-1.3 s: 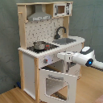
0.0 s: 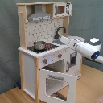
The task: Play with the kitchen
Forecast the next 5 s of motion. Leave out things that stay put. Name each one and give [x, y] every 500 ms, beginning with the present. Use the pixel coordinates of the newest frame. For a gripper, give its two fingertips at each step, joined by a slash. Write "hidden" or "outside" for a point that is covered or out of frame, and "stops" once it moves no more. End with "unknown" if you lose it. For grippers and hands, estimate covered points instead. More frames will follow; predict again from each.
gripper: [60, 37]/[66, 39] [59, 32]/[64, 35] [58, 29]/[62, 33] [57, 25]/[60, 31] [57, 25]/[59, 32] [57, 27]/[57, 35] [56, 30]/[55, 39] [54, 35]/[53, 45] [54, 42]/[52, 52] [56, 52]/[54, 62] [57, 61]/[56, 71]

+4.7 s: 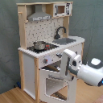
white oven door with window: [58, 89] [58, 89] [58, 89] [58, 89] [58, 89] [58, 88] [58, 87] [58, 86] [57, 84] [56, 82] [55, 81]
gripper: [56, 55]/[55, 65] [58, 64]/[57, 73] [60, 72]/[60, 81] [63, 76]/[64, 85] [65, 80]/[67, 88] [68, 78]/[69, 87] [72, 76]/[73, 85] [73, 76]/[75, 85] [69, 74]/[71, 83] [65, 72]/[67, 80] [63, 69]/[65, 77]

